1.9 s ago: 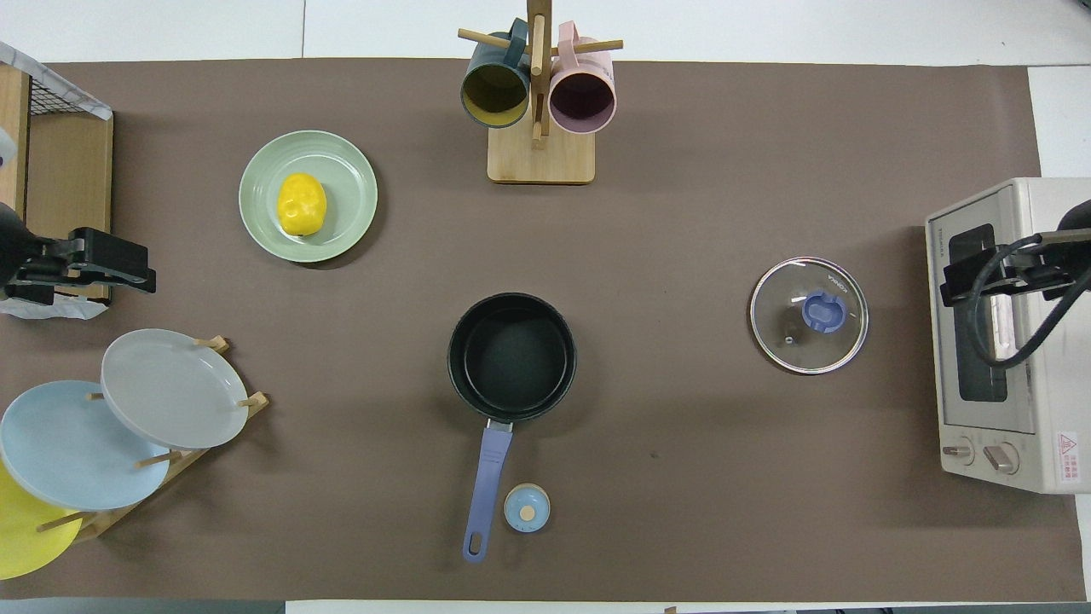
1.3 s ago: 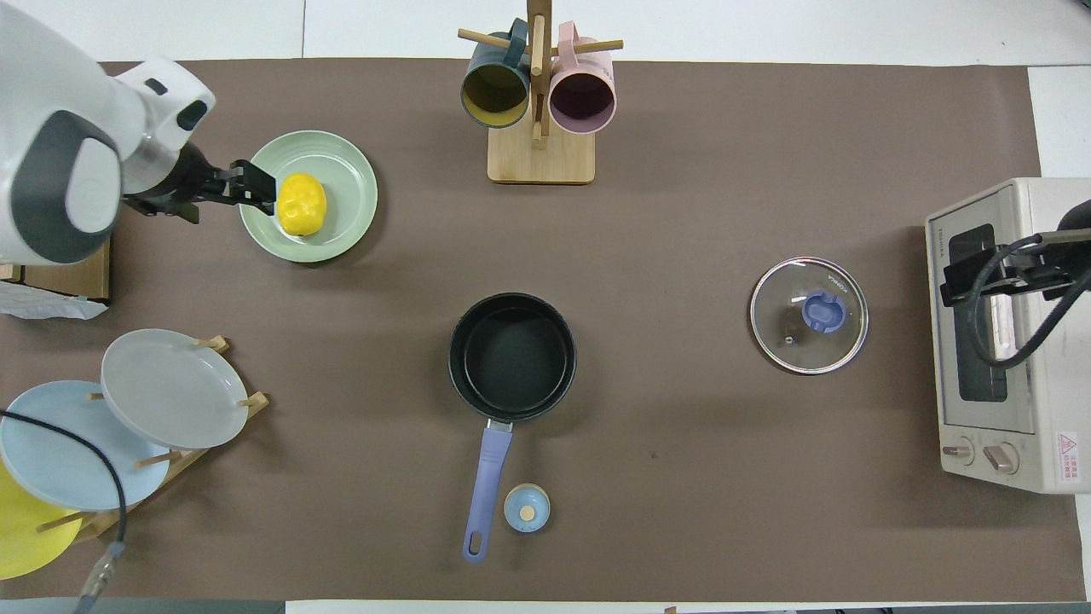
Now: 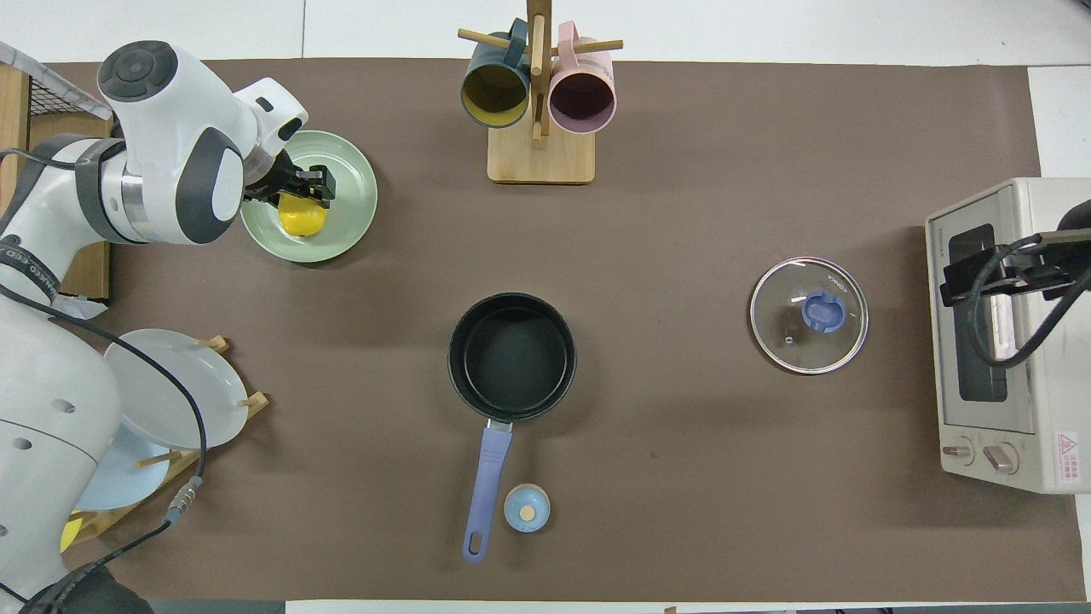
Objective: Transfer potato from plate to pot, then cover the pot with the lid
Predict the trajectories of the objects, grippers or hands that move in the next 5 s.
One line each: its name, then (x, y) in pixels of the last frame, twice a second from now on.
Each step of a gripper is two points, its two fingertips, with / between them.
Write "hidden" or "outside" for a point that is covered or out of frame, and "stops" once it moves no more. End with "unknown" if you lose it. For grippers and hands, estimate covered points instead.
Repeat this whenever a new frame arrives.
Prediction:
yellow potato: (302, 205) (281, 192) (359, 253) (483, 342) (507, 366) stops
glass lid with blue knob: (808, 314) (808, 314) (808, 314) (808, 314) (808, 314) (808, 314) (808, 314) (808, 314) (805, 311) (748, 301) (608, 314)
robot's left gripper: (325, 199)/(281, 200) (304, 177)/(259, 187) (466, 281)/(418, 294) (512, 331)/(469, 339) (529, 351)/(487, 357) (537, 360)/(496, 365) (538, 361)/(495, 365) (512, 310)/(442, 322) (237, 250)/(149, 264) (174, 267)/(85, 277) (113, 247)/(16, 254)
robot's right gripper: (1050, 287)/(954, 293) (1050, 287)/(954, 293) (1048, 280)/(953, 286) (954, 267)/(876, 273) (870, 290)/(806, 299) (866, 298)/(804, 311) (859, 302)/(799, 315) (857, 308)/(798, 320) (842, 310)/(801, 319) (775, 278)/(726, 288) (604, 327)/(553, 333)

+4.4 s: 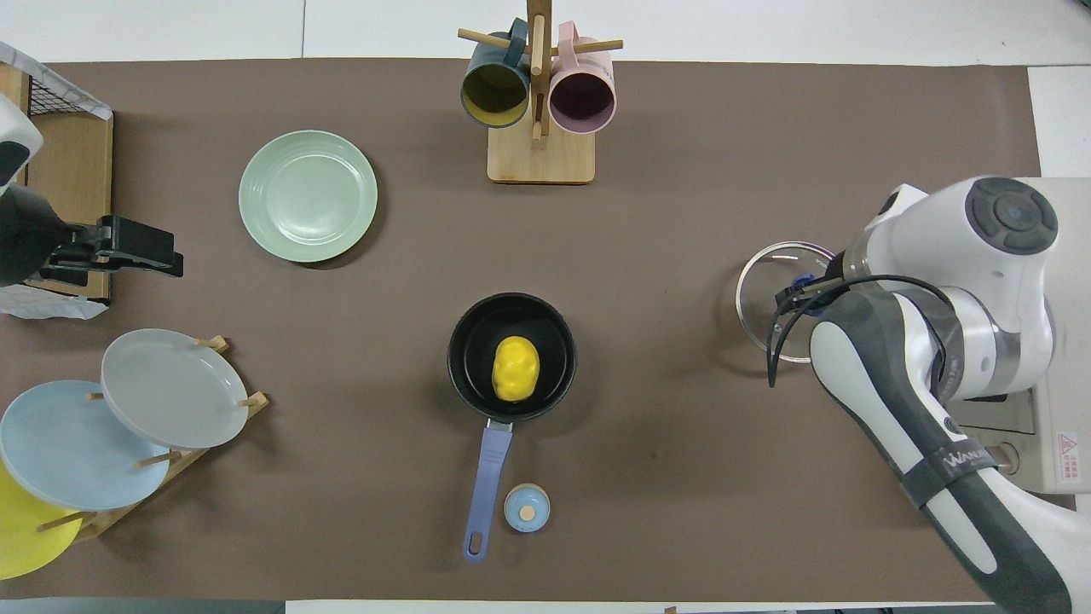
glass lid with blue knob: (796, 302) (635, 303) (540, 342) hidden hidden hidden hidden hidden hidden (510, 355) (510, 355)
robot's left gripper: (173, 266)/(85, 275) (139, 253)/(45, 261) (133, 280)/(38, 286) (131, 262)/(37, 269) (132, 260)/(39, 267) (131, 262)/(38, 269) (133, 268)/(40, 275) stops
robot's right gripper: (818, 286)/(773, 296) (643, 310)/(592, 317) (557, 349)/(507, 354) (532, 369)/(485, 374) (535, 369)/(488, 374) (538, 366)/(491, 371) (536, 361)/(489, 366) (535, 357)/(489, 362) (556, 348)/(488, 353) (632, 314)/(552, 311) (825, 279)/(731, 280)

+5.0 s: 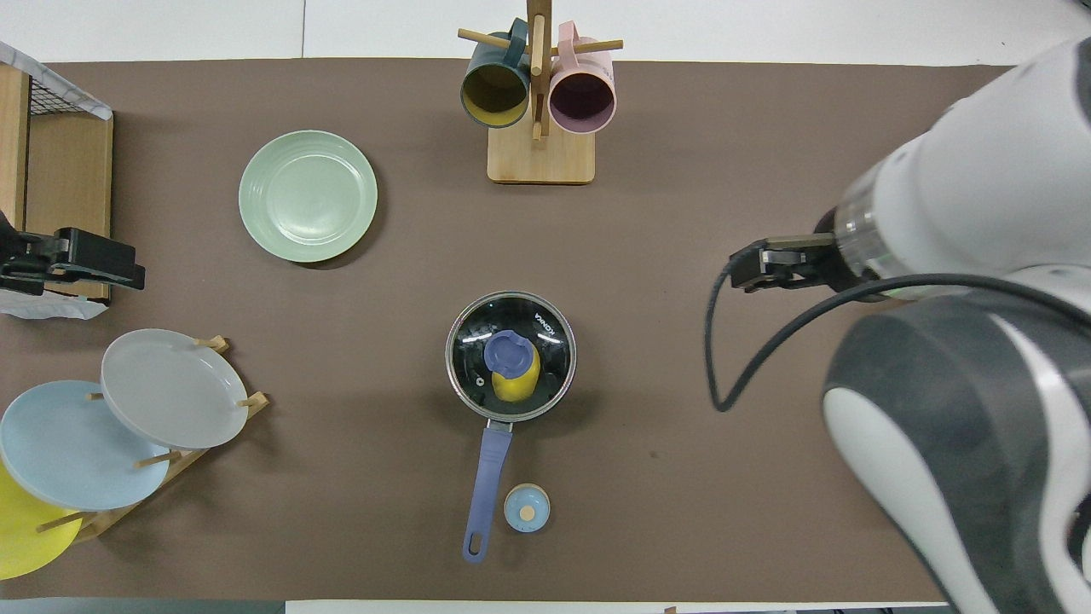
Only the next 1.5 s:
robot's right gripper: (837, 278)/(743, 279) (1014, 285)/(913, 287) (1034, 284)/(934, 290) (1060, 285)/(959, 287)

